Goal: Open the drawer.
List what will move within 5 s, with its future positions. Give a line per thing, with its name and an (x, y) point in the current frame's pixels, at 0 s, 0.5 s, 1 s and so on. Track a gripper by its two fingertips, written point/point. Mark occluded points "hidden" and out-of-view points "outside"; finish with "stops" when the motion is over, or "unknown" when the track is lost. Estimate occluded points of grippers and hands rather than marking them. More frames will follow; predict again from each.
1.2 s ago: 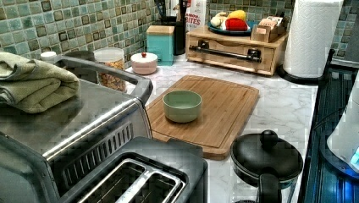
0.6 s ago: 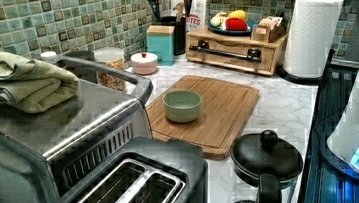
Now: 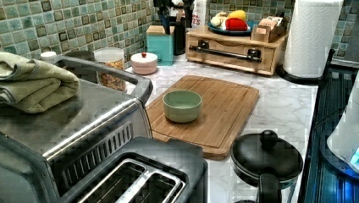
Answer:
black robot gripper: (168, 34)/(190, 28) (176, 34)/(195, 29) (190, 40)/(207, 33) (205, 45)/(218, 37) (207, 49)/(220, 41) (206, 53)/(220, 44) (210, 58)/(222, 49) (213, 63)/(225, 54) (216, 68)/(228, 59) (217, 70)/(228, 61) (210, 72)/(223, 64)

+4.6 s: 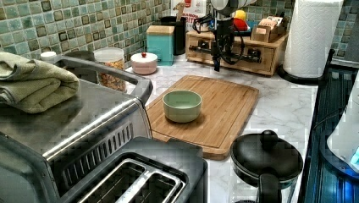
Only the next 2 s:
wooden drawer with black handle: (234, 48) (233, 49) (227, 54) (221, 60) (217, 63)
black robot gripper: (217, 71)/(228, 61) (208, 72)/(222, 65) (194, 80)/(211, 74) (187, 86)/(204, 81) (183, 90)/(200, 85)

